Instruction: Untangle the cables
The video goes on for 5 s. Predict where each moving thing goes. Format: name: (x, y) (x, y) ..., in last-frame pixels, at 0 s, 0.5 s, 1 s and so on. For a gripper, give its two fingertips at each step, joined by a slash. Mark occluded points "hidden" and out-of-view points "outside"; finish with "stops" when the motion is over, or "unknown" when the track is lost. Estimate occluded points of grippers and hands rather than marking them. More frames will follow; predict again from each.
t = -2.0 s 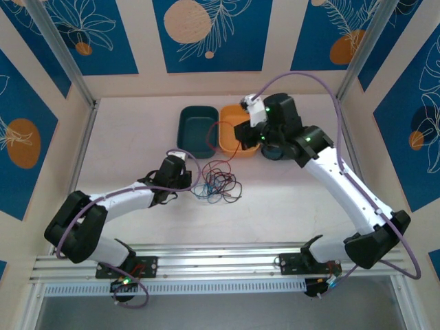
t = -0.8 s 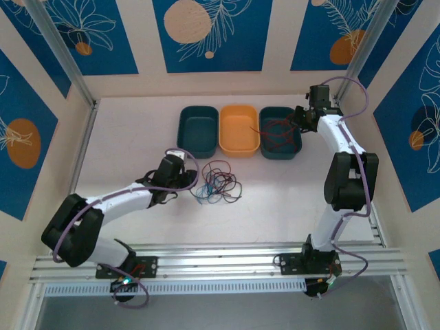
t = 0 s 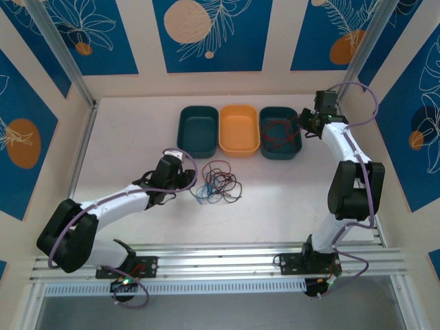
red cable: (219, 175) (219, 175) (219, 175) (219, 175) (219, 175) (219, 175) (218, 174) (215, 167) (212, 160) (215, 149) (219, 141)
robot's left gripper: (180, 174)/(193, 174) (178, 174)/(194, 175) (175, 174)/(197, 175) (175, 173)/(198, 173) (173, 174)/(196, 172) (172, 176)/(194, 174) (172, 175)/(195, 173) (172, 175)/(195, 173) (173, 174)/(196, 171) (175, 170)/(197, 169) (190, 155)/(205, 157)
robot's right gripper: (306, 122)/(306, 122) (288, 131)/(288, 131) (283, 134)/(290, 136) (273, 125)/(284, 126) (229, 162)/(235, 161) (230, 170)/(235, 169) (229, 166)/(233, 166) (230, 167)/(231, 167) (223, 151)/(223, 151) (228, 138)/(228, 138) (235, 132)/(236, 132)

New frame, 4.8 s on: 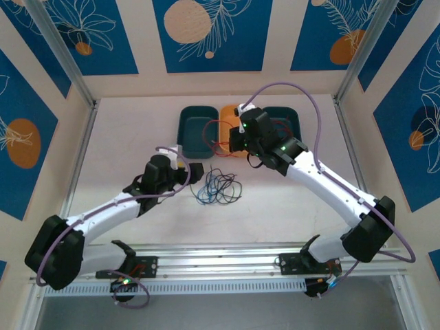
red cable: (220, 141) (218, 142) (214, 146) (207, 151) (202, 150) (198, 150) (205, 155) (210, 149) (216, 142) (222, 132) (229, 123)
robot's left gripper: (182, 165)/(200, 165) (196, 141)/(210, 144) (204, 134)/(204, 134) (194, 142)/(194, 142) (184, 139)/(184, 139) (188, 139)/(189, 139) (200, 144)/(201, 144) (200, 143)/(201, 144) (182, 139)/(194, 143) (180, 144)/(192, 147) (178, 144)/(196, 148)
robot's right gripper: (234, 132)/(235, 132) (232, 133)/(232, 133) (231, 135)/(231, 135) (232, 126)/(233, 126) (253, 123)/(267, 118) (228, 138)/(242, 130) (218, 149)/(230, 135) (224, 140)/(224, 140) (227, 133)/(227, 133) (226, 123)/(227, 123) (244, 107)/(244, 106)

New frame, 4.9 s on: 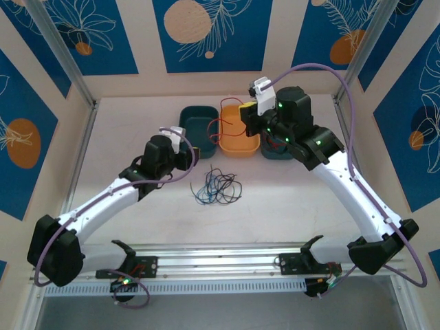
red cable: (228, 123) (231, 122) (234, 122) (237, 121) (254, 122) (271, 123) (281, 126) (279, 130) (277, 133) stops
robot's left gripper: (177, 145)/(195, 149) (185, 126)/(206, 132) (207, 130)/(209, 131) (186, 134)/(190, 133) (182, 137)/(193, 133) (175, 143)/(194, 139) (168, 153)/(188, 150) (167, 156)/(187, 152) (166, 158)/(186, 155) stops
robot's right gripper: (242, 108)/(242, 108) (244, 107)/(244, 107) (244, 107)/(244, 107) (277, 104)/(277, 104) (295, 98)/(295, 98) (302, 92)/(302, 92) (299, 96)/(300, 96) (297, 105)/(297, 105) (288, 119)/(288, 119) (277, 129)/(277, 129) (270, 118)/(283, 114)

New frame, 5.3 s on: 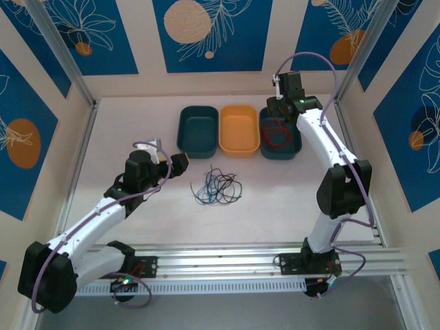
black cable: (226, 188) (226, 188) (225, 187) (224, 185) (217, 180) (209, 172) (212, 165) (218, 159) (225, 154) (226, 152) (225, 148)
black cable: (219, 186) (219, 186) (218, 185) (217, 184) (210, 181) (202, 178) stops
black cable: (217, 190) (217, 190) (215, 189) (214, 188) (208, 185) (200, 181) (197, 184) stops
blue cable: (210, 190) (210, 190) (209, 190) (209, 190) (205, 188) (201, 185) (199, 185) (201, 186) (204, 187) stops
robot's left gripper: (164, 160)/(184, 156) (164, 166)/(185, 162) (165, 170)/(186, 164) (166, 168)/(186, 162) (166, 168)/(186, 163) (167, 168)/(187, 163) (169, 168)/(189, 163) (170, 166)/(189, 162) (191, 159)/(208, 172) (212, 154)/(226, 171) (221, 162)/(223, 164)
robot's right gripper: (275, 106)/(289, 103) (240, 152)/(252, 151) (218, 186)/(230, 186) (218, 183)/(219, 183) (212, 171)/(212, 171) (212, 156)/(213, 156) (213, 145)/(213, 145) (217, 141)/(217, 140) (231, 130)/(231, 130) stops

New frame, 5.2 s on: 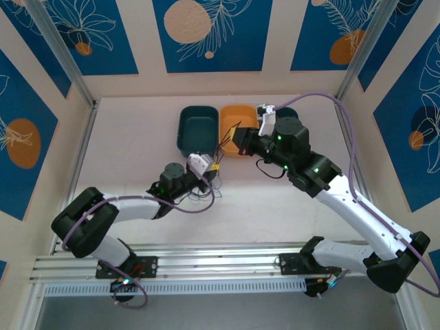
black cable: (224, 145) (243, 124) (251, 115) (244, 123) (240, 129) (241, 135) (238, 141) (236, 143) (238, 141) stops
black cable: (201, 177) (196, 178) (194, 179) (194, 179) (194, 179) (194, 179) (194, 179) (193, 177) (193, 175) (192, 170) (189, 167)
black cable: (199, 187) (196, 187) (195, 187) (195, 187) (195, 187) (195, 187) (195, 187) (194, 187) (193, 186) (192, 184) (190, 181)
blue cable: (206, 188) (202, 188) (200, 188) (200, 188) (199, 188) (199, 188) (199, 188) (197, 188) (195, 187) (193, 184) (191, 181)
robot's left gripper: (218, 165)/(218, 165) (197, 174)/(197, 174) (187, 174)/(187, 174) (188, 169)/(189, 169) (189, 168)/(189, 168) (188, 168)/(188, 168) (188, 168)/(188, 168) (189, 166)/(189, 166) (191, 160)/(191, 160) (190, 156)/(191, 156) (186, 145)/(186, 145)
robot's right gripper: (233, 130)/(234, 130) (264, 116)/(264, 116) (255, 103)/(256, 103) (240, 102)/(241, 102) (243, 110)/(243, 110) (249, 116)/(249, 116) (238, 132)/(238, 132) (232, 135)/(239, 131) (236, 122)/(249, 118) (234, 137)/(245, 134) (217, 143)/(224, 139)

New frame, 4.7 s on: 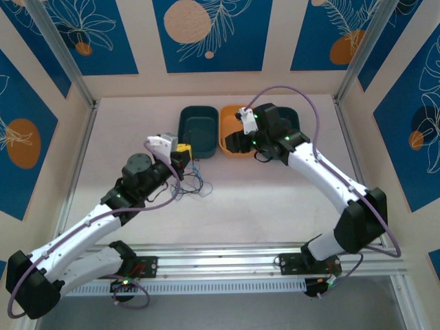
black cable: (191, 168) (188, 166) (189, 166) (191, 164) (199, 155) (208, 145) (214, 135) (227, 123) (243, 111) (255, 94) (261, 81)
black cable: (190, 183) (190, 179) (190, 179) (191, 179) (191, 179) (192, 180) (194, 181) (196, 181) stops
blue cable: (191, 182) (190, 181) (191, 181) (191, 181) (192, 181) (195, 181) (199, 183) (202, 183) (206, 183) stops
robot's left gripper: (189, 147)/(189, 147) (185, 144)/(185, 144) (186, 145)/(186, 145) (176, 143)/(186, 144) (153, 147)/(173, 146) (176, 158)/(195, 161) (200, 164)/(215, 173) (203, 174)/(213, 179) (205, 180)/(207, 181) (205, 179)/(207, 180) (188, 164)/(207, 172)
robot's right gripper: (228, 142)/(237, 139) (203, 153)/(208, 147) (192, 166)/(197, 159) (195, 159)/(195, 159) (207, 144)/(208, 144) (213, 137)/(213, 137) (215, 125)/(216, 124) (220, 110)/(220, 110) (228, 95)/(229, 95) (244, 81)/(245, 81) (244, 76)/(244, 75)

